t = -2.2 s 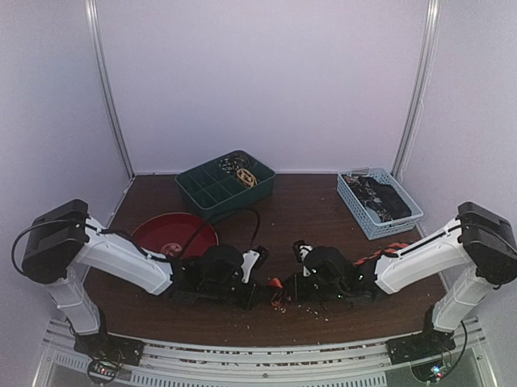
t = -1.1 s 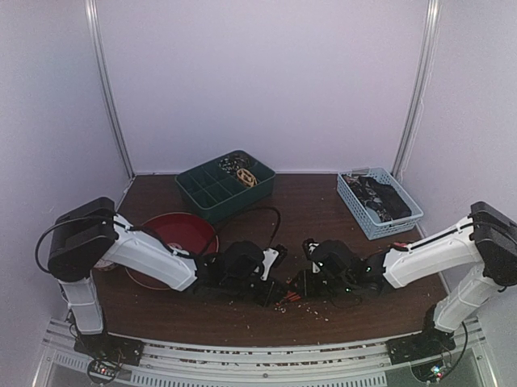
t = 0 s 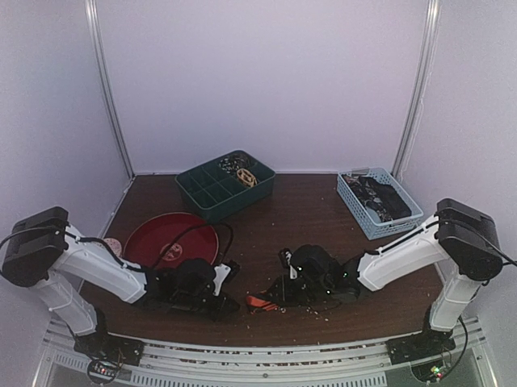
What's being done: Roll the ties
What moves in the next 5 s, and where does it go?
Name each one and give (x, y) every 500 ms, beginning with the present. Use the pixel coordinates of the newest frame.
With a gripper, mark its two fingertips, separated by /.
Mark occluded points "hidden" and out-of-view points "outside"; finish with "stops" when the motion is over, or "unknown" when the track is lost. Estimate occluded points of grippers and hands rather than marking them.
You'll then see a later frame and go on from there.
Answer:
orange and navy striped tie: (312, 283) (312, 283) (313, 283) (318, 281) (322, 279) stops
left gripper: (240, 305)/(238, 309) (254, 304)/(253, 310) (262, 302)/(259, 308) (270, 293)/(269, 298) (279, 288)/(277, 293) (288, 285)/(286, 290) (286, 290)/(284, 295) (284, 295)/(282, 300) (271, 301)/(270, 308) (268, 306)/(268, 314) (276, 302)/(274, 311)
right gripper: (254, 295)/(260, 305) (255, 294)/(262, 306) (261, 293)/(267, 304) (274, 291)/(276, 300) (281, 285)/(283, 296) (290, 282)/(292, 294) (285, 284)/(289, 296) (280, 285)/(286, 297) (274, 289)/(281, 300) stops

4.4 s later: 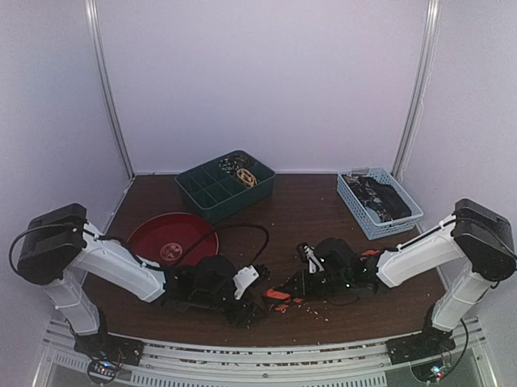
left gripper: (267, 306)/(267, 314) (274, 303)/(273, 311) (282, 299)/(279, 308) (288, 297)/(283, 307) (274, 299)/(272, 309) (259, 302)/(260, 309) (271, 300)/(271, 308) (265, 303)/(266, 310) (256, 310)/(258, 315) (275, 305)/(276, 312) (281, 301)/(280, 308)

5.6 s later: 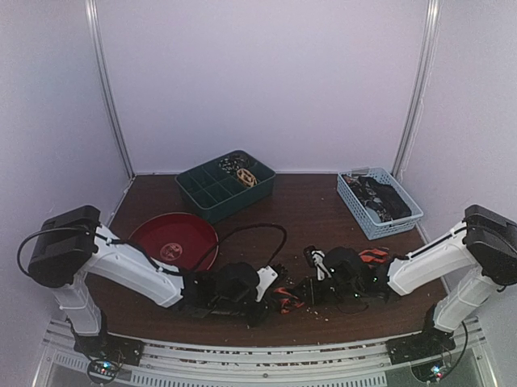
orange and navy striped tie: (328, 278) (325, 280) (323, 282) (323, 282) (323, 282) (323, 282) (321, 280) (321, 281) (319, 284) stops
left gripper: (288, 296)/(287, 303) (267, 304)/(267, 310) (258, 310)/(259, 316) (269, 307)/(270, 314) (275, 305)/(276, 313) (282, 302)/(281, 308) (283, 297)/(281, 304) (289, 293)/(286, 303) (300, 289)/(294, 303) (306, 288)/(300, 299) (306, 290)/(298, 299)
right gripper: (289, 290)/(295, 302) (282, 294)/(288, 304) (274, 297)/(281, 308) (275, 297)/(282, 308) (278, 297)/(284, 307) (281, 296)/(286, 306) (282, 292)/(287, 303) (291, 285)/(296, 297) (304, 278)/(309, 289) (307, 279)/(312, 289) (304, 281)/(308, 292)

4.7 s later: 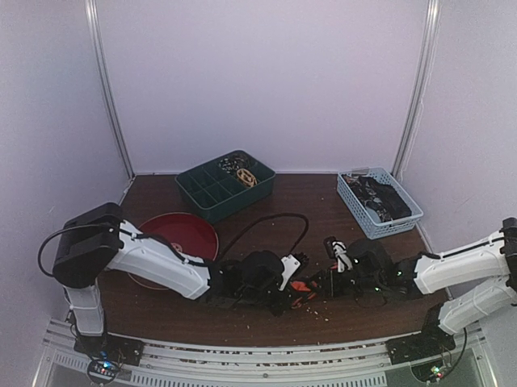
orange and navy striped tie: (319, 282) (312, 286) (298, 293) (291, 296) (291, 296) (293, 294) (297, 291) (301, 289) (303, 289) (304, 288) (306, 286)
left gripper: (309, 288)/(302, 297) (298, 293)/(290, 301) (255, 301)/(254, 307) (240, 308)/(241, 314) (259, 309)/(251, 317) (277, 303)/(260, 314) (277, 300)/(268, 308) (284, 296)/(277, 304) (290, 294)/(283, 302) (295, 291)/(289, 298) (301, 286)/(293, 295)
right gripper: (309, 279)/(313, 289) (298, 284)/(302, 295) (280, 294)/(284, 304) (271, 298)/(275, 308) (272, 298)/(276, 307) (275, 295)/(279, 306) (279, 293)/(282, 303) (287, 288)/(289, 300) (294, 286)/(295, 298) (300, 283)/(303, 294) (304, 274)/(310, 285)

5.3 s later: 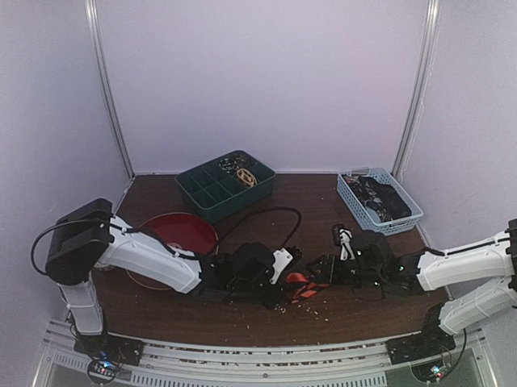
orange and navy striped tie: (308, 285) (309, 283) (303, 286) (292, 292) (289, 294) (289, 294) (291, 296) (293, 298) (292, 299) (291, 304) (290, 307)
left gripper: (304, 284)/(296, 293) (309, 282)/(300, 293) (306, 285)/(294, 298) (296, 290)/(285, 307) (294, 292)/(283, 307) (294, 294)/(283, 308) (297, 295)/(288, 308) (299, 296)/(291, 308) (298, 297)/(291, 310) (298, 301)/(288, 314) (288, 304)/(279, 317)
right gripper: (306, 266)/(312, 278) (304, 273)/(309, 285) (299, 278)/(304, 289) (290, 284)/(295, 295) (288, 285)/(294, 298) (289, 285)/(294, 299) (290, 286)/(296, 300) (291, 287)/(297, 300) (292, 288)/(297, 301) (292, 291)/(297, 304) (291, 294)/(297, 307)

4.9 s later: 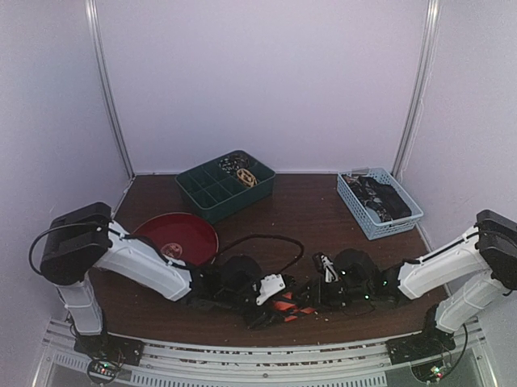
orange and navy striped tie: (290, 306) (288, 308) (288, 308) (289, 307) (291, 305) (297, 303) (297, 304) (296, 303) (295, 302) (298, 302) (305, 302)
left gripper: (296, 303)/(284, 317) (253, 310)/(254, 315) (264, 309)/(264, 316) (278, 306)/(276, 315) (285, 304)/(280, 311) (293, 300)/(287, 308) (294, 301)/(288, 309) (295, 299)/(287, 307) (296, 296)/(287, 305) (301, 300)/(288, 306) (309, 301)/(294, 307)
right gripper: (292, 293)/(297, 306) (290, 298)/(297, 309) (291, 299)/(297, 310) (294, 297)/(299, 309) (297, 296)/(303, 307) (304, 294)/(308, 304) (305, 294)/(309, 305) (305, 295)/(308, 306) (304, 295)/(306, 308) (308, 296)/(311, 308) (314, 294)/(317, 306)

